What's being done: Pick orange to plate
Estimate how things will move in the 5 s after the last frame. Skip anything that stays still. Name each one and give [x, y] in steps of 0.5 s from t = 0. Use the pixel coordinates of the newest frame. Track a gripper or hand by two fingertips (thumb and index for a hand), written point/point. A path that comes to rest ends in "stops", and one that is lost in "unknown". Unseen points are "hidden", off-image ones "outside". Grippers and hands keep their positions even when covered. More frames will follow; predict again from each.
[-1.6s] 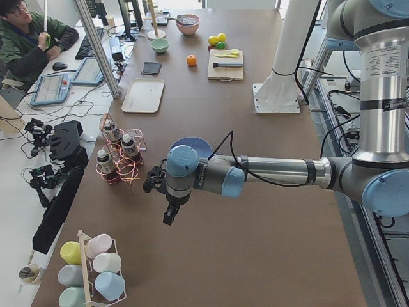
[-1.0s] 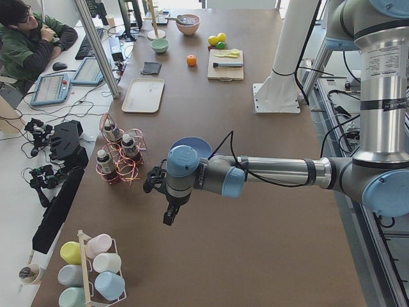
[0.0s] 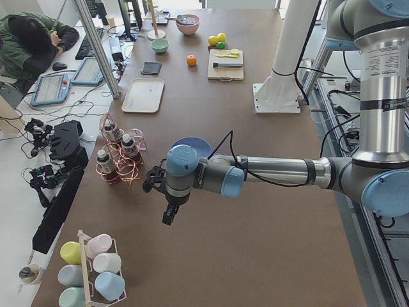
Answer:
hand on the left: [55, 33]/[59, 36] [56, 33]/[60, 35] [57, 33]/[60, 35] [58, 33]/[61, 35] [58, 33]/[61, 36] [57, 33]/[60, 36] [52, 32]/[57, 35] [47, 31]/[53, 34] stops
robot's left gripper: [170, 220]/[181, 199] [170, 220]/[180, 199] [169, 219]/[180, 198] [166, 213]/[178, 193] [164, 212]/[175, 191] [164, 215]/[174, 193] [164, 204]/[173, 184] [176, 188]/[182, 170] [180, 184]/[186, 167] [184, 179]/[189, 163] [186, 178]/[192, 162]
robot's right gripper: [200, 3]/outside [200, 3]/outside [200, 3]/outside [200, 3]/outside [200, 2]/outside [199, 2]/outside [197, 4]/outside [194, 14]/[196, 10] [193, 19]/[195, 15] [193, 22]/[195, 18] [193, 23]/[195, 19]

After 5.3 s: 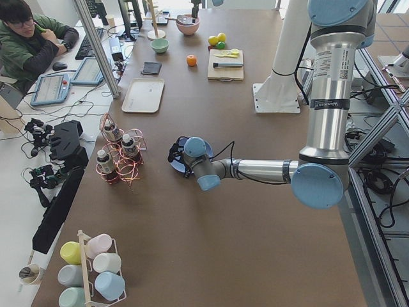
blue plate: [190, 155] [194, 147] [194, 131] [194, 111] [197, 95] [202, 88] [205, 87] [205, 90] [205, 92] stops
robot's left gripper: [187, 176]/[192, 162] [189, 167]/[190, 165] [189, 152]/[189, 151] [192, 126]/[192, 125] [199, 110]/[199, 109] [206, 100]/[206, 99] [207, 102]/[207, 102] [207, 103]/[207, 102] [210, 106]/[209, 96] [210, 107]/[209, 95] [208, 105]/[207, 92]
robot's right gripper: [194, 23]/[196, 19] [194, 23]/[196, 19] [193, 23]/[195, 19] [191, 25]/[193, 20] [187, 32]/[188, 28] [185, 45]/[186, 40] [187, 54]/[189, 48] [189, 58]/[191, 52] [190, 61]/[191, 54] [190, 63]/[191, 56] [188, 63]/[189, 58]

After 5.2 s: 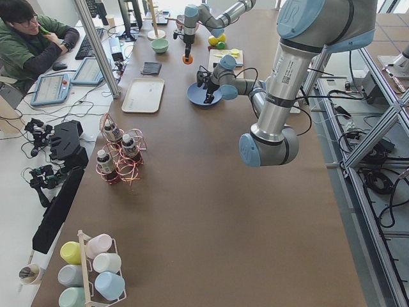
orange: [187, 59] [192, 66] [196, 74] [201, 82] hidden hidden hidden hidden hidden hidden [203, 93]
hand on the left: [47, 34]/[52, 35] [48, 35]/[53, 36] [48, 35]/[54, 36] [49, 36]/[55, 37] [44, 38]/[49, 41] [38, 40]/[43, 45] outside outside outside outside outside
hand on the right: [61, 50]/[57, 56] [61, 50]/[57, 55] [62, 50]/[58, 55] [62, 50]/[58, 55] [57, 49]/[53, 55] [52, 49]/[48, 54] stops
robot's left gripper: [204, 104]/[204, 91] [196, 106]/[197, 94] [188, 115]/[192, 104] [191, 128]/[195, 116] [191, 132]/[194, 119] [190, 133]/[193, 120] [192, 135]/[195, 121] [191, 149]/[196, 135] [177, 184]/[187, 168] [182, 211]/[189, 189] [185, 224]/[189, 199]
robot's right gripper: [186, 62]/[187, 56] [188, 63]/[189, 58] [195, 76]/[196, 70] [199, 86]/[200, 79] [201, 95]/[201, 88] [201, 96]/[202, 89] [196, 84]/[198, 76] [190, 54]/[191, 47] [187, 27]/[186, 20] [188, 6]/[187, 1] outside

